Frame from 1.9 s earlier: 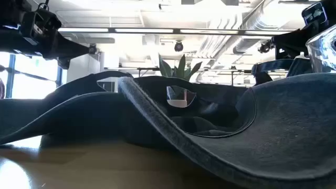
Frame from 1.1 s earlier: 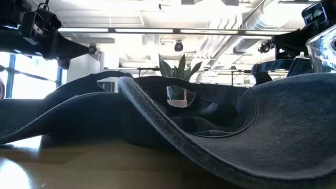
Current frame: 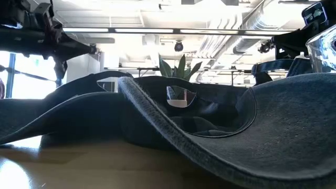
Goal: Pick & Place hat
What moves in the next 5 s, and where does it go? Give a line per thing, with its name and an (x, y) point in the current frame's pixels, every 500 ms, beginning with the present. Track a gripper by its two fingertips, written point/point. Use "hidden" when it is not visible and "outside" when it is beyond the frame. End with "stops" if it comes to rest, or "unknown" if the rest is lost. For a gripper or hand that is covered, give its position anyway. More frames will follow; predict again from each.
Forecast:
black baseball cap: (72, 109) (72, 109) (72, 109) (72, 109) (72, 109) (72, 108) (119, 66) (132, 21) (137, 19) (139, 19) (138, 13)
robot's left gripper: (92, 51)/(92, 51) (98, 63)/(98, 62) (101, 86)/(112, 74) (113, 46)/(114, 37) (117, 70)/(117, 60) (121, 84)/(121, 84) (139, 17)/(139, 17) outside outside outside outside
robot's right gripper: (273, 40)/(273, 41) (273, 40)/(273, 41) (273, 40)/(273, 41) (273, 40)/(273, 41) (273, 40)/(273, 41) (273, 40)/(273, 41) (273, 40)/(273, 41) (259, 47)/(259, 47) (257, 51)/(257, 51) (263, 11)/(262, 12) outside/(209, 5)

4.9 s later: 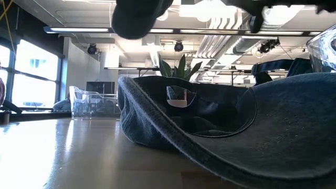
black baseball cap: (140, 13) (134, 13) (133, 10) (137, 7) (144, 15) (140, 20) (143, 7) (148, 3) (151, 6) (154, 8) (151, 9)
robot's right gripper: outside/(222, 1) (159, 0)/(168, 17) outside/(146, 13) (141, 4)/(142, 6) (165, 27)/(165, 28) (168, 22)/(168, 23) outside outside outside (179, 8)/(179, 9) (177, 3)/(177, 4)

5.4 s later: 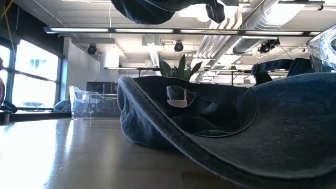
robot's right gripper: (177, 3)/(177, 4) (177, 2)/(177, 3) outside outside outside outside outside outside outside outside outside

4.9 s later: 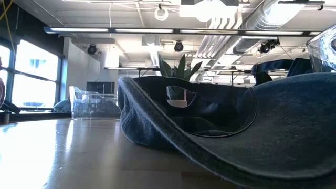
robot's right gripper: outside outside outside outside outside outside outside outside (192, 8)/(195, 20) outside outside

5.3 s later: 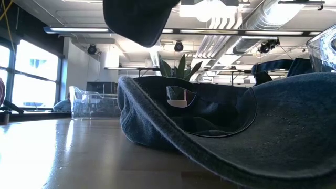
black baseball cap: (139, 17) (134, 14) (136, 17) (151, 22) (177, 27) (163, 25) (163, 21) (163, 23) (164, 22) (156, 20) (152, 20)

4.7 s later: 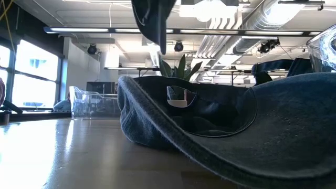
black baseball cap: (153, 20) (151, 20) (149, 22) (129, 29) (109, 37) (103, 50) (119, 72) (135, 93) (144, 107) (144, 107) (146, 91)
robot's left gripper: outside outside outside outside outside outside outside outside (83, 83)/(95, 74) (105, 106)/(116, 97) (118, 92)/(118, 91)
robot's right gripper: outside outside outside outside/(126, 3) outside/(118, 0) (109, 68)/(109, 71) (132, 85)/(134, 90) (167, 61)/(170, 67) (205, 31)/(204, 36) (220, 9)/(218, 16) (186, 23)/(187, 35)

